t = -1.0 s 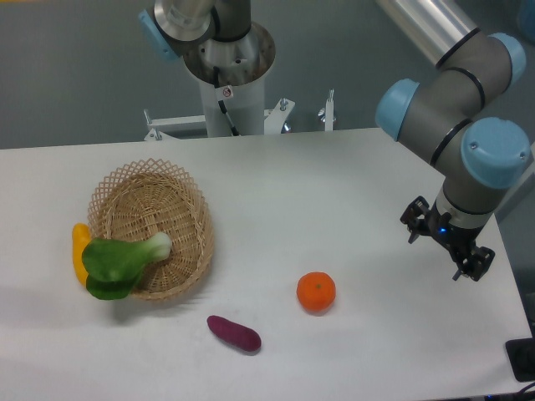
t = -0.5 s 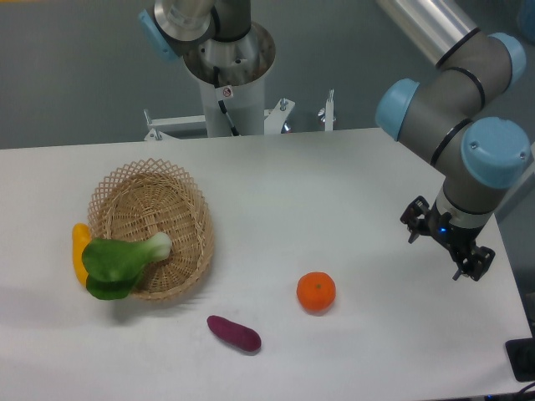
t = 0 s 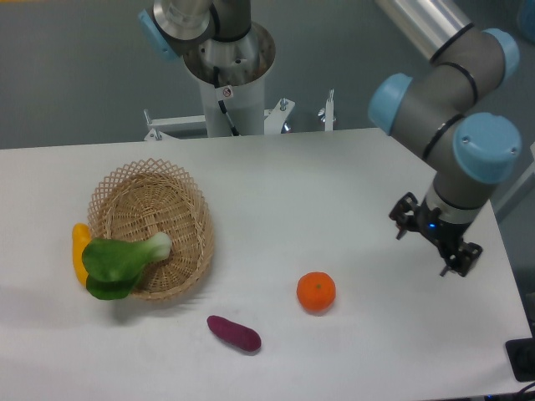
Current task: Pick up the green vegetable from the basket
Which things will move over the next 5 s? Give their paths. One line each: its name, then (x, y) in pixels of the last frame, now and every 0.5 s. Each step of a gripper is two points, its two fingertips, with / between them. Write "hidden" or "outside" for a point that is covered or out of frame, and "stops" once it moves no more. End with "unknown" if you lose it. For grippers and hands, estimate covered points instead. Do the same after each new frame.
green bok choy: (122, 264) (122, 264) (122, 264) (122, 264) (122, 264) (122, 264) (122, 264) (130, 263) (180, 273) (240, 287) (313, 284)
gripper: (449, 273)/(408, 239) (378, 277)/(340, 243) (281, 285)/(247, 251) (220, 272)/(191, 237) (181, 270)/(152, 236) (162, 271)/(135, 238) (149, 260)/(141, 250) (145, 254)/(145, 254) (178, 251)/(178, 251) (237, 274)/(237, 274) (333, 269)/(333, 269)

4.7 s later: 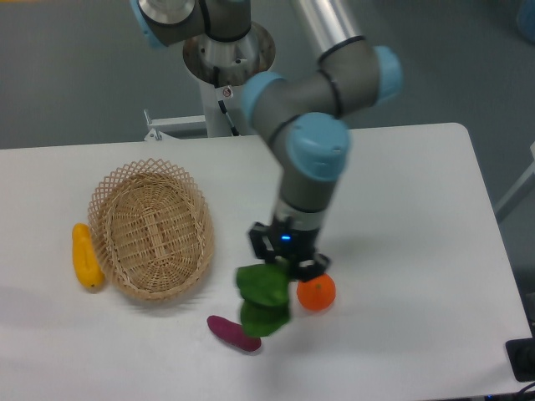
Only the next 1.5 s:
green bok choy: (267, 292) (349, 278) (409, 266) (423, 261)
gripper: (280, 283)/(280, 283) (373, 259)/(373, 259) (423, 252)/(423, 252) (437, 247)/(436, 246)

